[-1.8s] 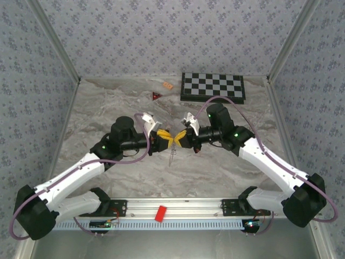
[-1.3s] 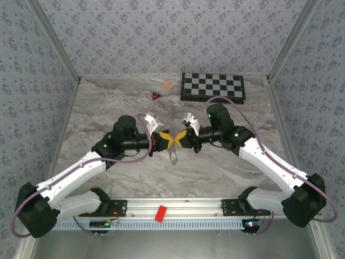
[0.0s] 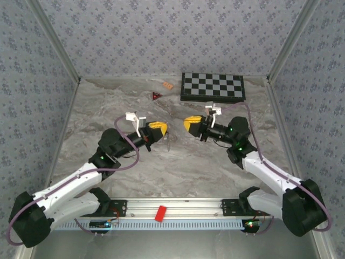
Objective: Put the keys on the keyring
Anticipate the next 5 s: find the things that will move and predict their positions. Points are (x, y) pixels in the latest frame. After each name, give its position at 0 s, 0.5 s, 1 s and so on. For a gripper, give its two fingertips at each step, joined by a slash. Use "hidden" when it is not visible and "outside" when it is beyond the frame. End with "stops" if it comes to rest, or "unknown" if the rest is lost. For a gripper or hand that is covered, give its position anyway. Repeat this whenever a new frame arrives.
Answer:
metal keyring plate: (169, 139) (170, 132) (172, 132) stops
robot's left gripper: (166, 124)/(166, 125) (168, 120)/(168, 120) (169, 120)/(169, 120) (169, 120)/(169, 120) (168, 119)/(171, 121) (160, 118)/(167, 122) (164, 117)/(169, 121) (169, 119)/(172, 121) (171, 119)/(172, 120) stops
robot's right gripper: (184, 122)/(185, 121) (178, 122)/(179, 120) (175, 121)/(175, 119) (172, 121)/(172, 120) (173, 121)/(173, 121) (176, 119)/(176, 119) (175, 121)/(175, 121) (175, 122)/(175, 122) (175, 122)/(175, 122) (175, 122)/(175, 121) (178, 119)/(178, 116)

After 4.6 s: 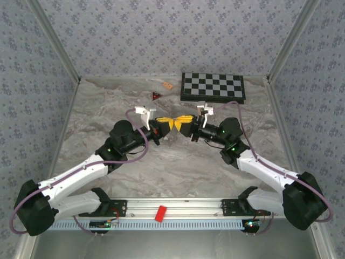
metal keyring plate: (172, 133) (174, 132) (174, 132) (174, 132) (175, 132) (175, 132) (175, 132) (177, 131) (180, 133) (187, 138) (193, 143)
robot's left gripper: (172, 120)/(172, 120) (172, 118)/(172, 118) (172, 118)/(172, 119) (171, 118)/(171, 118) (171, 118)/(171, 118) (171, 118)/(171, 118) (164, 114)/(170, 119) (154, 114)/(161, 118) (147, 116)/(163, 122) (144, 125)/(162, 128) (153, 125)/(164, 126)
robot's right gripper: (176, 122)/(177, 120) (178, 119)/(178, 116) (177, 118)/(177, 117) (177, 119)/(177, 118) (175, 119)/(175, 118) (175, 118)/(175, 118) (175, 118)/(175, 118) (177, 117)/(177, 117) (181, 120)/(181, 120) (195, 127)/(195, 127) (199, 132)/(199, 132)

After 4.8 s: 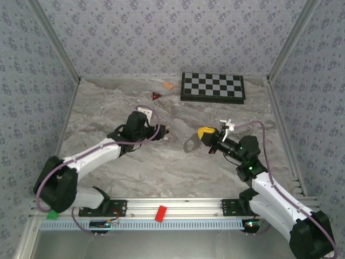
key with black tag: (164, 132) hidden hidden hidden hidden (158, 160) hidden hidden (158, 160) stops
robot's left gripper: (148, 125)/(162, 127) (162, 124)/(168, 124) (166, 128)/(170, 129) (164, 139)/(168, 139) (154, 157)/(161, 157) (150, 152)/(156, 152) (159, 156)/(163, 157) (158, 155)/(162, 156) (155, 151)/(160, 153) (157, 156)/(160, 157) (159, 157)/(161, 158)

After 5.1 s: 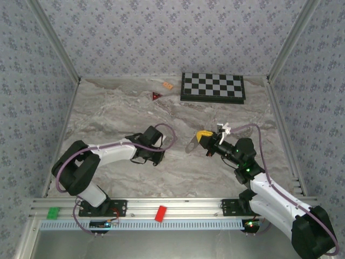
robot's left gripper: (160, 156)/(161, 157) (161, 145)/(162, 145) (159, 152)/(160, 152) (160, 154)/(160, 155) (160, 153)/(165, 155) (159, 146)/(165, 148) (157, 151)/(161, 152) (160, 150)/(164, 151) (160, 152)/(164, 153) (160, 155)/(163, 156) (161, 157)/(162, 157)

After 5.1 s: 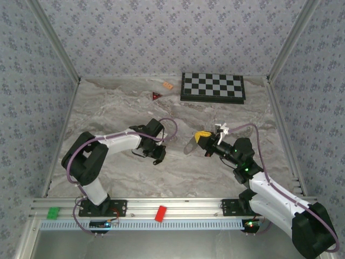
metal keyring plate: (190, 145) (190, 145) (190, 145) (190, 145) (190, 145) (190, 145) (190, 145) (190, 145) (190, 144) (187, 142) (183, 140)
key with black tag: (158, 160) (158, 160) (158, 160) (158, 160) (159, 160) (159, 161) (159, 161) (160, 160) (162, 152) (169, 138) (175, 134)
robot's left gripper: (161, 157)/(162, 157) (161, 156)/(162, 157) (161, 157)/(162, 158) (161, 157)/(163, 157) (161, 157)/(163, 158) (162, 157)/(162, 158) (161, 157)/(163, 158) (162, 157)/(162, 157) (164, 146)/(164, 146) (166, 130)/(167, 130) (175, 128)/(175, 128)
robot's right gripper: (196, 134)/(196, 134) (196, 134)/(196, 134) (196, 134)/(196, 134) (196, 134)/(196, 134) (196, 134)/(196, 134) (196, 134)/(196, 134) (196, 134)/(196, 134) (196, 134)/(196, 134) (196, 134)/(196, 134) (195, 131)/(195, 131) (185, 128)/(185, 128)

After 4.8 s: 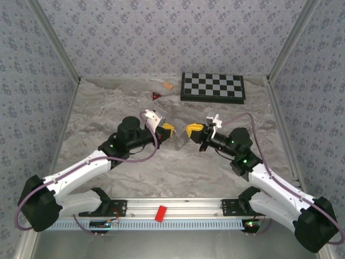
metal keyring plate: (182, 139) (184, 142) (181, 144) (178, 146) (179, 146) (181, 146) stops
key with black tag: (175, 133) (176, 135) (177, 136) (177, 137) (178, 137) (180, 138) stops
robot's left gripper: (173, 127)/(173, 128) (175, 129)/(176, 130) (176, 131)/(176, 131) (177, 131)/(177, 131) (177, 131)/(177, 131) (178, 132)/(178, 133) (179, 132)/(179, 132) (179, 132)/(179, 132) (179, 133)/(179, 133) (180, 132)/(180, 133) (181, 135)/(181, 135)
robot's right gripper: (187, 128)/(187, 128) (186, 130)/(186, 130) (185, 133)/(185, 133) stops

